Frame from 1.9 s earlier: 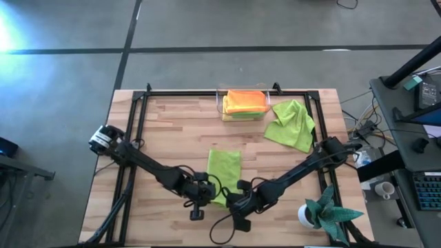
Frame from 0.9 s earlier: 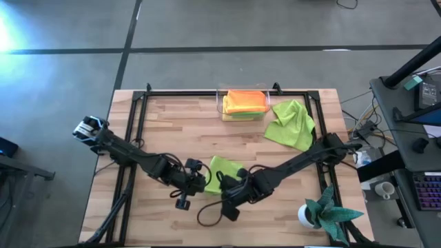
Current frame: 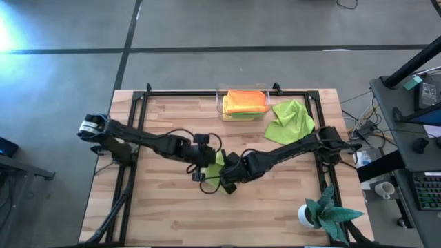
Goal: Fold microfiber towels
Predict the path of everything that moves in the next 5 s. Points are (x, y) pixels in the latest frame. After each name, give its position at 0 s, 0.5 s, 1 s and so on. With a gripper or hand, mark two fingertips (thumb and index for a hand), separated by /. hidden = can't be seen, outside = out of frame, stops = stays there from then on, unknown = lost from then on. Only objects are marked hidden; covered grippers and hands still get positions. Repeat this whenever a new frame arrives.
robot's left gripper: (212, 160)/(212, 160) (217, 157)/(217, 157) (218, 155)/(217, 158) (216, 156)/(216, 160) (220, 165)/(219, 169) (219, 163)/(219, 167) (215, 161)/(217, 164) (220, 154)/(221, 158) (213, 150)/(213, 156) (203, 167)/(202, 175) (208, 177)/(206, 185)
robot's right gripper: (236, 174)/(236, 174) (239, 172)/(239, 172) (240, 172)/(240, 172) (241, 166)/(244, 163) (251, 169)/(254, 165) (256, 175)/(259, 172) (256, 174)/(259, 171) (258, 175)/(261, 172) (255, 183)/(258, 179) (235, 190)/(237, 182) (229, 194)/(230, 186)

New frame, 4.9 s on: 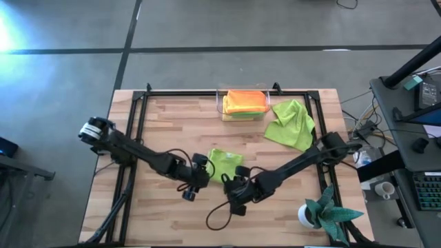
folded green towel: (224, 167) (224, 167) (225, 167) (226, 166) (225, 167) (225, 164) (227, 159) (232, 138) (234, 112) (237, 91) (239, 82)
robot's left gripper: (208, 177)/(206, 185) (210, 174)/(208, 182) (211, 169)/(209, 177) (213, 175)/(213, 175) (213, 178)/(213, 178) (215, 173)/(215, 173) (221, 156)/(221, 156) (226, 134)/(226, 134) (230, 107)/(230, 107) (230, 87)/(230, 87) (233, 78)/(233, 78)
robot's right gripper: (229, 194)/(230, 186) (227, 187)/(229, 179) (227, 186)/(229, 179) (228, 182)/(229, 175) (230, 179)/(230, 178) (231, 176)/(231, 176) (235, 161)/(235, 161) (238, 135)/(238, 135) (242, 108)/(242, 108) (244, 89)/(244, 88) (248, 77)/(248, 77)

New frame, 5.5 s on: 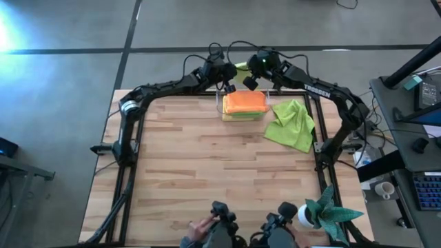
folded green towel: (241, 73) (241, 83) (241, 92) (241, 97) (241, 99) (241, 100) (241, 100) (240, 103) (240, 103) (239, 104) (228, 106)
clear bin of stacked towels: (243, 104) (243, 104) (243, 104) (243, 104) (243, 104) (243, 104) (243, 104) (243, 105) (242, 105) (239, 106) (227, 108)
hand on the left: (216, 223)/(212, 216) (216, 233)/(213, 227) (216, 243)/(214, 238) outside outside (212, 247)/(209, 242) (209, 247)/(207, 242) outside outside (200, 244)/(195, 238) (192, 243)/(185, 238)
robot's left gripper: (234, 67)/(234, 67) (233, 84)/(233, 84) (233, 99)/(233, 99) (233, 105)/(233, 105) (231, 106)/(231, 109) (232, 98)/(233, 103) (228, 97)/(229, 102) (228, 107)/(228, 112) (224, 102)/(225, 107) (218, 98)/(219, 103) (210, 94)/(211, 99)
robot's right gripper: (251, 65)/(251, 65) (253, 88)/(253, 88) (254, 101)/(254, 101) (255, 103)/(255, 103) (257, 104)/(258, 101) (252, 98)/(254, 95) (249, 99)/(249, 99) (252, 110)/(252, 110) (254, 105)/(254, 105) (260, 96)/(260, 96) (261, 98)/(261, 98)

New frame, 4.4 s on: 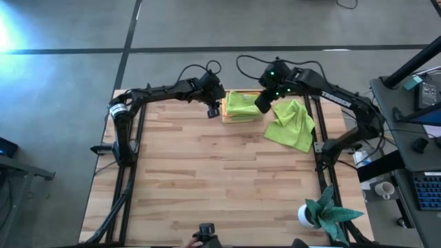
folded green towel: (241, 103) (230, 105) (219, 107) (217, 107) (217, 107) (216, 106) (216, 103) stops
clear bin of stacked towels: (241, 105) (229, 107) (217, 109) (215, 110) (215, 109) (215, 108) (217, 105) stops
hand on the left: (202, 244)/(196, 238) (194, 243)/(187, 238) (186, 242)/(178, 237) outside outside outside outside outside outside outside outside
robot's left gripper: (219, 98)/(220, 103) (212, 95)/(213, 100) (200, 96)/(202, 101) (207, 93)/(209, 99) (212, 126)/(212, 131) (222, 130)/(221, 135) (226, 121)/(227, 126) (226, 115)/(227, 120) (222, 112)/(223, 118) (200, 118)/(203, 123) (193, 124)/(195, 129)
robot's right gripper: (259, 98)/(259, 98) (261, 97)/(261, 97) (265, 102)/(265, 102) (264, 103)/(264, 103) (264, 104)/(264, 104) (264, 105)/(264, 105) (263, 106)/(263, 106) (264, 109)/(264, 109) (270, 130)/(270, 130) (274, 142)/(274, 142) (269, 143)/(271, 140)

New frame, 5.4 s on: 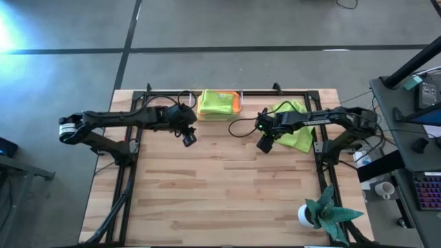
unfolded green towel: (291, 126) (291, 126) (289, 129) (280, 136) (266, 148) (252, 159) (245, 163) stops
robot's left gripper: (193, 124)/(195, 129) (193, 124)/(195, 129) (193, 124)/(195, 129) (195, 128)/(197, 133) (200, 137)/(202, 142) (204, 144)/(204, 149) (210, 152)/(208, 159) (215, 157)/(212, 164) (217, 161)/(215, 167) (217, 164)/(214, 170) (220, 164)/(217, 170)
robot's right gripper: (265, 139)/(268, 135) (267, 137)/(269, 134) (266, 139)/(266, 139) (253, 153)/(253, 153) (240, 157)/(240, 157) (225, 167)/(225, 167) (217, 166)/(217, 166) stops

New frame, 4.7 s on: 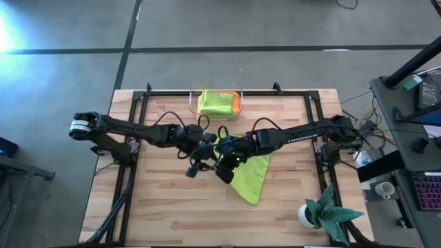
robot's left gripper: (219, 164)/(216, 170) (219, 166)/(217, 169) (217, 168)/(217, 168) (213, 169)/(213, 169) (210, 170)/(210, 170) (212, 169)/(212, 169) stops
robot's right gripper: (217, 167)/(217, 167) (218, 167)/(218, 167) (218, 168)/(218, 168) (223, 175)/(225, 172) (234, 190)/(236, 185) (226, 185)/(228, 179) (225, 186)/(228, 181) (230, 187)/(233, 183) (236, 193)/(238, 190) (246, 202)/(248, 199) (250, 202)/(250, 202)

